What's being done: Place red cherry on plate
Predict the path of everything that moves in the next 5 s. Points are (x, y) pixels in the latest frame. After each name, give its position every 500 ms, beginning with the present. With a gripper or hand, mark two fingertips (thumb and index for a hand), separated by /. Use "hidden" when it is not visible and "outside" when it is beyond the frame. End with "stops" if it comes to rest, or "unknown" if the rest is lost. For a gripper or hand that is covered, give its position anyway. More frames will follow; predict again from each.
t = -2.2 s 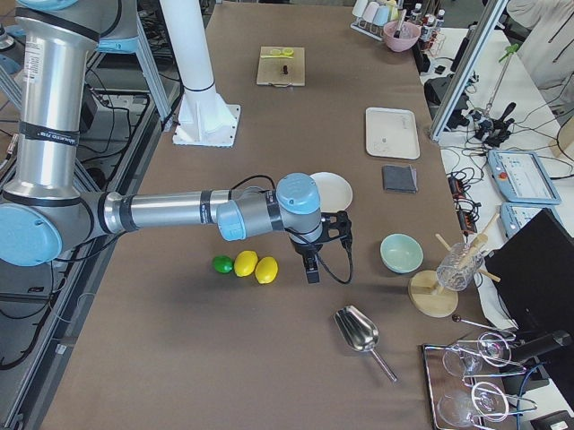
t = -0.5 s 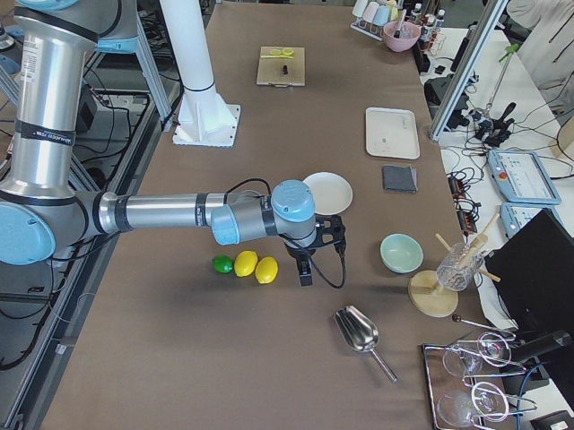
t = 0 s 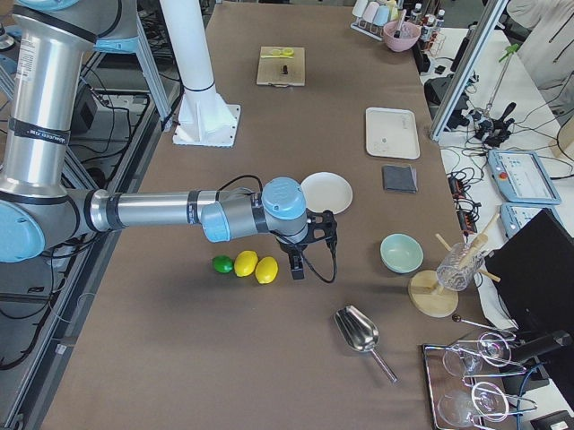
round white plate: (326, 193) (326, 193) (326, 193) (326, 193) (326, 193) (326, 193) (326, 193) (327, 189) (328, 163) (325, 142) (308, 132)
left gripper: outside outside outside outside outside outside outside outside outside (310, 42)/(310, 38) (291, 59)/(291, 55)
right gripper: (299, 279)/(298, 268) (299, 277)/(299, 266) (300, 274)/(299, 264) (316, 254)/(315, 244) (332, 232)/(330, 223) (333, 227)/(332, 219) (333, 223)/(333, 215) (332, 213)/(331, 207) (329, 185)/(328, 180) (322, 161)/(322, 158) (305, 151)/(305, 147)
hand on the left: outside outside outside outside (526, 11)/(523, 6) (521, 29)/(516, 31) (517, 43)/(510, 50) (517, 45)/(510, 53) stops

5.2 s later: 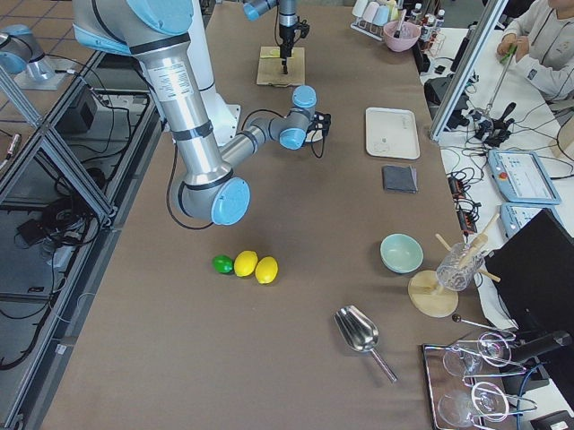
dark red cherry: (285, 70) (285, 70) (285, 70) (285, 70) (285, 70) (285, 70) (286, 75) (287, 80) (288, 89) (289, 104) (288, 113)
left gripper: (284, 65)/(284, 61) (284, 67)/(284, 63) (284, 69)/(284, 65) (286, 74)/(285, 69) (285, 74)/(285, 69) (284, 75)/(284, 70) (285, 79)/(286, 75) (287, 83)/(287, 80) (288, 92)/(288, 88) (289, 107)/(288, 103) (288, 112)/(288, 108)
right gripper: (299, 147)/(299, 143) (294, 145)/(294, 141) (290, 142)/(290, 139) (290, 142)/(290, 139) (290, 145)/(290, 140) (291, 148)/(291, 141) (299, 154)/(299, 147) (307, 161)/(307, 154) (313, 175)/(312, 167) (314, 202)/(314, 194) (313, 212)/(313, 203)

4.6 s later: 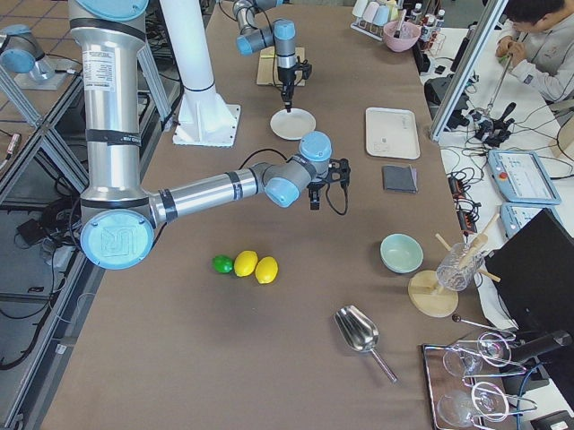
dark red cherry: (289, 108) (288, 114) (287, 120) stops
left gripper: (289, 111)/(288, 107) (288, 113)/(288, 108) (287, 114)/(287, 109) (296, 94)/(296, 88) (313, 55)/(312, 50) (324, 30)/(323, 26) outside outside outside outside outside
right gripper: (315, 210)/(314, 201) (313, 213)/(312, 204) (311, 216)/(310, 207) (310, 230)/(309, 220) (309, 251)/(308, 242) (310, 266)/(308, 256) (313, 270)/(312, 259) (317, 273)/(315, 262) (321, 272)/(319, 261) (325, 268)/(323, 257) (326, 266)/(325, 255)
hand on the right: (514, 45)/(508, 51) (514, 45)/(508, 51) (514, 45)/(508, 51) (515, 43)/(509, 49) (518, 40)/(512, 46) (524, 34)/(521, 38) (538, 22)/(540, 23) (551, 10)/(559, 8) (544, 19)/(548, 19) (524, 39)/(521, 44) (519, 44)/(514, 50)

